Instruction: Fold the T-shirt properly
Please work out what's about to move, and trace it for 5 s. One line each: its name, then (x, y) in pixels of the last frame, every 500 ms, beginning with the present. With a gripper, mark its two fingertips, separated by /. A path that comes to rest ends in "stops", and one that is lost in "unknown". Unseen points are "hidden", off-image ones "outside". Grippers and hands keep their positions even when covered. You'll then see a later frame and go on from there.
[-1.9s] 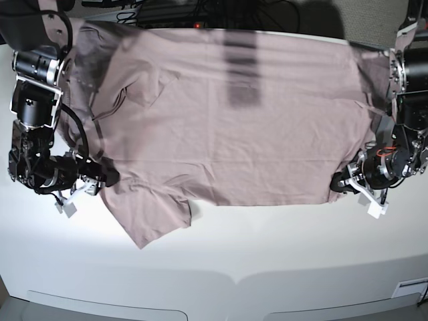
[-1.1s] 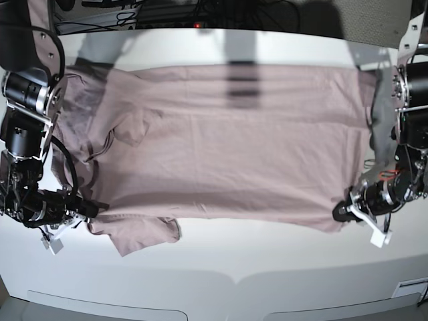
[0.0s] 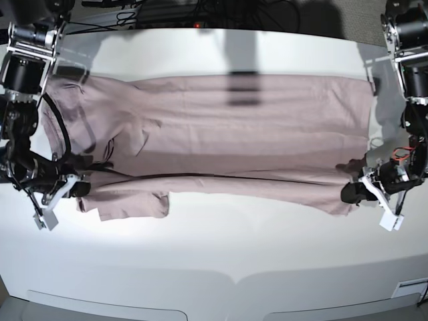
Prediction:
pink T-shirt: (207, 142) (207, 132) (207, 123) (205, 116) (205, 114) (205, 114) (205, 114) (205, 114) (206, 114) (207, 113) (213, 111)
left gripper: (90, 190)/(90, 185) (84, 167)/(83, 162) (78, 144)/(77, 138) (78, 130)/(77, 125) (76, 137)/(67, 135) (76, 162)/(58, 156) (92, 170)/(84, 155) (107, 163)/(103, 154) (124, 161)/(124, 156) (122, 151)/(120, 146) (142, 103)/(141, 98)
right gripper: (341, 197)/(342, 192) (340, 183)/(341, 177) (339, 168)/(340, 162) (345, 137)/(347, 132) (344, 132)/(353, 131) (332, 146)/(351, 150) (313, 155)/(334, 160) stops

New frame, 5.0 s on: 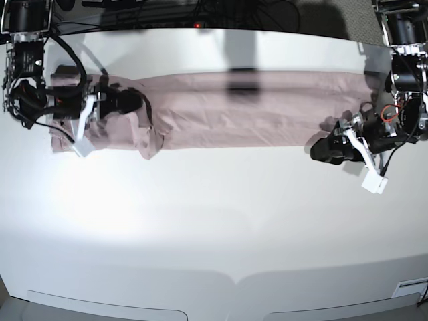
pink T-shirt: (213, 111) (213, 111) (213, 111) (213, 111) (212, 115) (213, 129) (219, 139) (225, 140) stops
left gripper: (142, 103)/(141, 98) (111, 104)/(110, 99) (90, 120)/(81, 107) (93, 139)/(73, 116) (111, 137)/(97, 114) (125, 146)/(113, 124) (125, 157)/(114, 136) (118, 171)/(106, 148) (117, 172)/(106, 149) (122, 195)/(105, 165) (116, 205)/(99, 170)
right gripper: (311, 156)/(333, 160) (311, 156)/(333, 160) (311, 157)/(333, 162) (308, 140)/(328, 145) (312, 115)/(330, 120) (318, 136)/(333, 139) (330, 150)/(345, 151) (332, 152)/(358, 152) (367, 169)/(382, 146) (380, 160)/(388, 139) (360, 147)/(363, 139)

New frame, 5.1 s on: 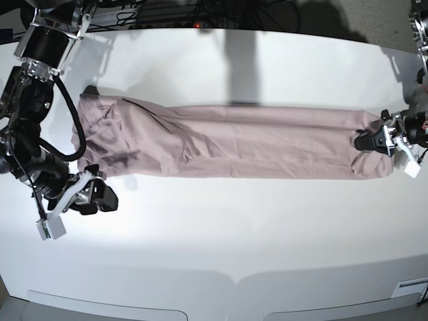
pink T-shirt: (225, 140) (225, 141) (222, 142) (205, 143) (195, 141) (192, 140) (191, 140) (189, 140) (185, 138) stops
left gripper: (114, 207)/(98, 171) (114, 206)/(97, 170) (114, 205)/(96, 169) (110, 207)/(95, 171) (110, 207)/(95, 171) (110, 210)/(95, 173) (65, 204)/(56, 168) (29, 199)/(25, 165) (29, 199)/(25, 165) (36, 177)/(31, 150) (30, 168)/(26, 144)
right gripper: (355, 145)/(357, 140) (363, 150)/(365, 144) (358, 158)/(360, 153) (307, 175)/(309, 169) (260, 156)/(263, 150) (239, 147)/(241, 141) (240, 145)/(255, 149) (227, 143)/(251, 155) (153, 140)/(178, 155) (168, 158)/(195, 179) (170, 159)/(197, 178)

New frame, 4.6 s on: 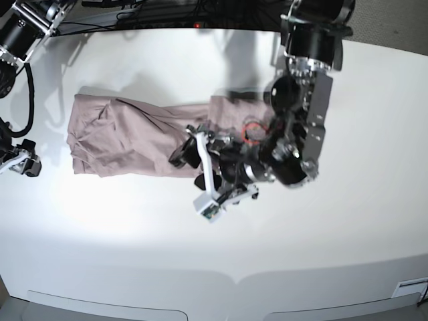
pink T-shirt: (185, 138) (185, 138) (185, 138) (185, 138) (186, 139) (192, 143) (199, 151) (208, 154) (226, 153) (246, 152) (259, 150)
left gripper: (37, 173)/(33, 147) (29, 166)/(24, 143) (20, 160)/(16, 139) (54, 146)/(41, 127) (95, 145)/(77, 128) (127, 161)/(113, 146) (136, 177)/(132, 170) (161, 187)/(159, 181) (209, 185)/(207, 180) (263, 181)/(261, 175) (302, 173)/(301, 167)
right gripper: (171, 162)/(198, 183) (170, 159)/(197, 177) (170, 155)/(195, 171) (171, 156)/(196, 172) (187, 145)/(212, 160) (207, 128)/(233, 143) (204, 137)/(229, 152) (235, 182)/(263, 197) (271, 193)/(299, 208) (306, 194)/(334, 208) (329, 194)/(357, 207)

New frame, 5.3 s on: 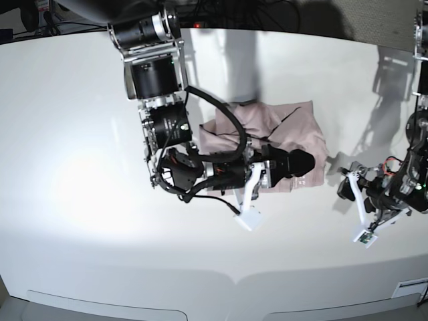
left gripper: (314, 165)/(313, 159) (259, 221)/(246, 197) (232, 203)/(222, 181) (224, 191)/(213, 171) (216, 175)/(203, 159) (222, 159)/(207, 142) (229, 126)/(210, 108) (212, 113)/(194, 92) (171, 132)/(161, 105) outside outside
right gripper: (339, 193)/(366, 207) (329, 174)/(352, 183) (290, 164)/(319, 176) (265, 120)/(297, 129) (263, 121)/(293, 132) (278, 140)/(307, 151) (285, 156)/(312, 171) (310, 173)/(338, 187) (353, 187)/(388, 195) outside outside

